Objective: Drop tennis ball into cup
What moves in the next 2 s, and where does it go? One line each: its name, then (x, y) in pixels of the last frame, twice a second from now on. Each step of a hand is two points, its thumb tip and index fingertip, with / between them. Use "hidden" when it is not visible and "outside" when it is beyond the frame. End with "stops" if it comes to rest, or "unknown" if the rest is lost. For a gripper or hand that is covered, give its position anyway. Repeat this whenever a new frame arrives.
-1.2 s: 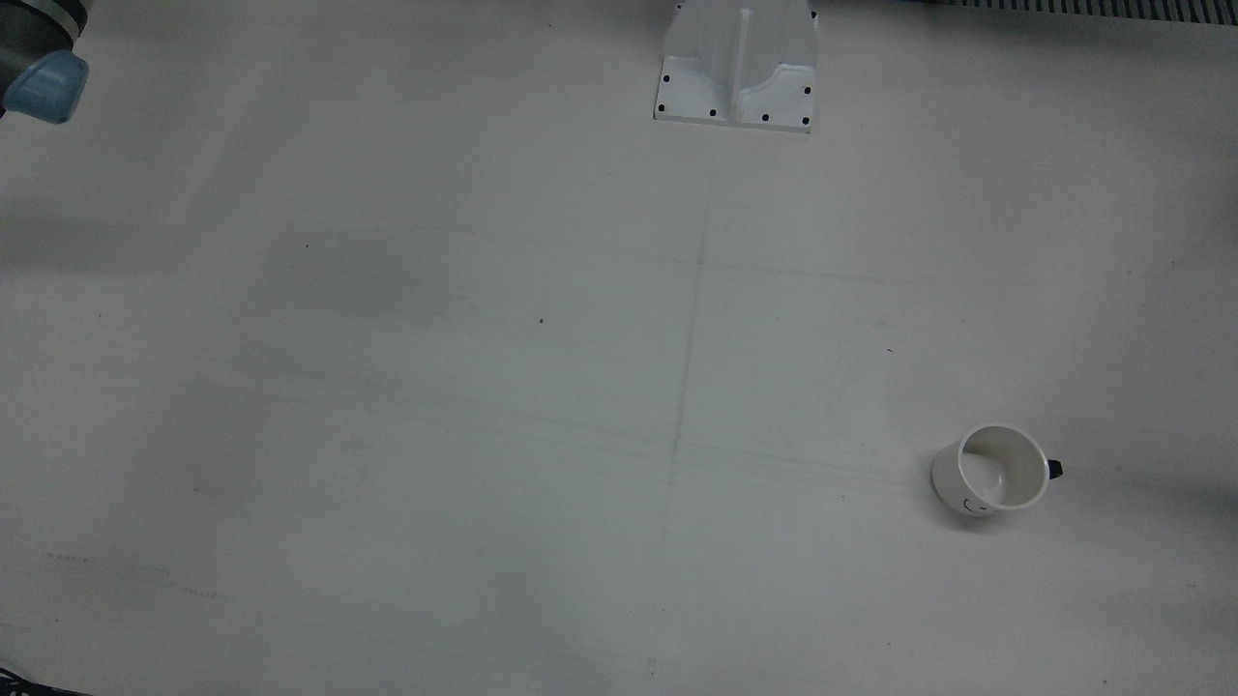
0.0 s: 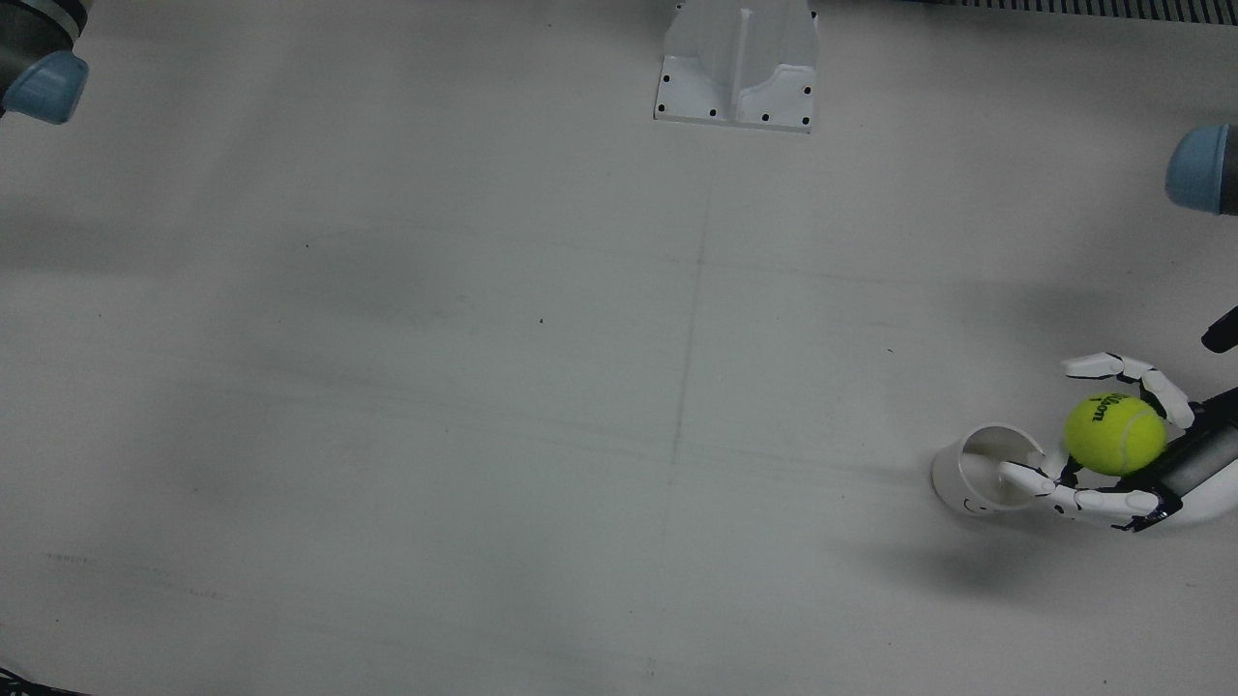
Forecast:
yellow tennis ball: (1116, 435) (1074, 450) (1031, 465) (988, 479) (988, 479)
white robot hand: (1066, 367)/(1002, 468) (1088, 376)/(1039, 518) (1111, 385)/(1077, 568) (1134, 394)/(1114, 619) outside

